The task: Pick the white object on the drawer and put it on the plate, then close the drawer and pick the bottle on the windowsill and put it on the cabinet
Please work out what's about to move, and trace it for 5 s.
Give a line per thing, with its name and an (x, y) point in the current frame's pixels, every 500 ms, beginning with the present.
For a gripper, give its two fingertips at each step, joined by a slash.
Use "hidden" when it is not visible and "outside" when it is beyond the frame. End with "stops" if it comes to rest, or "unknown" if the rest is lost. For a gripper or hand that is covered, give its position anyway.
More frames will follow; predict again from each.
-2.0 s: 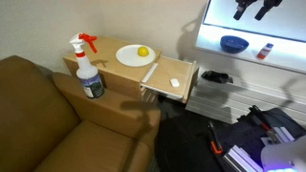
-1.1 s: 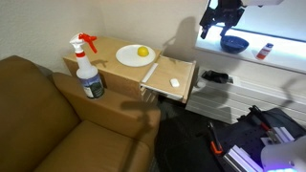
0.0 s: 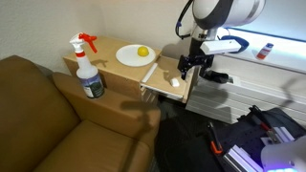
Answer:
small white block: (175, 83) (175, 83) (175, 83) (175, 83) (173, 82) (172, 82) (171, 81) (170, 73) (166, 63) (159, 56) (149, 51)
gripper: (199, 75)/(183, 78) (197, 77)/(181, 80) (188, 81)/(172, 82) (186, 82)/(170, 83) (184, 86)/(169, 84) (177, 86)/(166, 83) (174, 85)/(166, 83) (173, 74)/(165, 73) (172, 70)/(164, 69) (160, 56)/(152, 55) (153, 50)/(145, 49)

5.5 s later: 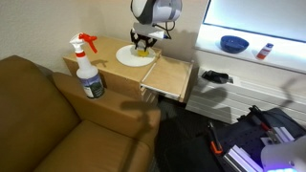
small white block: (141, 47) (137, 51) (133, 57) (133, 60) stops
wooden drawer: (166, 78) (166, 78) (166, 78) (166, 78) (166, 78) (166, 78) (166, 78) (166, 78) (166, 78) (159, 76) (147, 73)
gripper: (144, 50)/(136, 48) (142, 53)/(134, 51) (137, 59)/(129, 57) (137, 62)/(130, 60) (140, 60)/(127, 55) (158, 49)/(144, 47) (192, 62)/(176, 62) (211, 92)/(197, 87) (211, 94)/(198, 88) (197, 89)/(184, 83) (183, 83)/(171, 78)

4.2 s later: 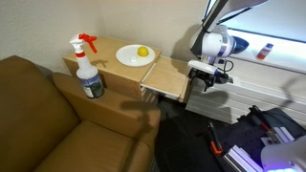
wooden drawer: (166, 78) (154, 75) (142, 72) (135, 69) stops
gripper: (205, 90)/(191, 85) (192, 88)/(179, 82) (175, 79)/(163, 75) (189, 75)/(175, 74) (201, 62)/(186, 64) (217, 50)/(199, 50) (228, 44)/(208, 43) (261, 51)/(243, 46) (274, 50)/(256, 44) (280, 45)/(268, 38) (276, 45)/(272, 38)

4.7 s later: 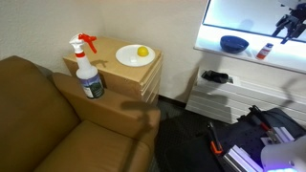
small white and orange bottle: (264, 51) (264, 51) (264, 51) (264, 51) (264, 51) (260, 50) (254, 48) (247, 45) (237, 45) (219, 43) (194, 44)
gripper: (282, 44)/(274, 37) (275, 45)/(272, 38) (274, 43)/(276, 36) (272, 46)/(275, 39) (267, 50)/(273, 43) (266, 51)/(270, 46) (264, 51)/(267, 48) (252, 43)/(252, 39) (247, 43)/(245, 39) (222, 43)/(217, 37) (209, 38)/(202, 31)

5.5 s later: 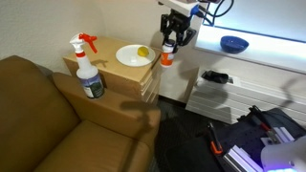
small white and orange bottle: (168, 53) (161, 56) (153, 59) (147, 61) (143, 64) (140, 66) (138, 64) (135, 66) stops
gripper: (174, 50)/(165, 44) (168, 54)/(159, 48) (155, 58)/(148, 51) (153, 59)/(146, 53) (145, 64)/(139, 58) (143, 64)/(137, 57) (141, 61)/(136, 54) (137, 64)/(132, 57) (136, 66)/(132, 59) (136, 65)/(131, 56) (133, 55)/(128, 43)

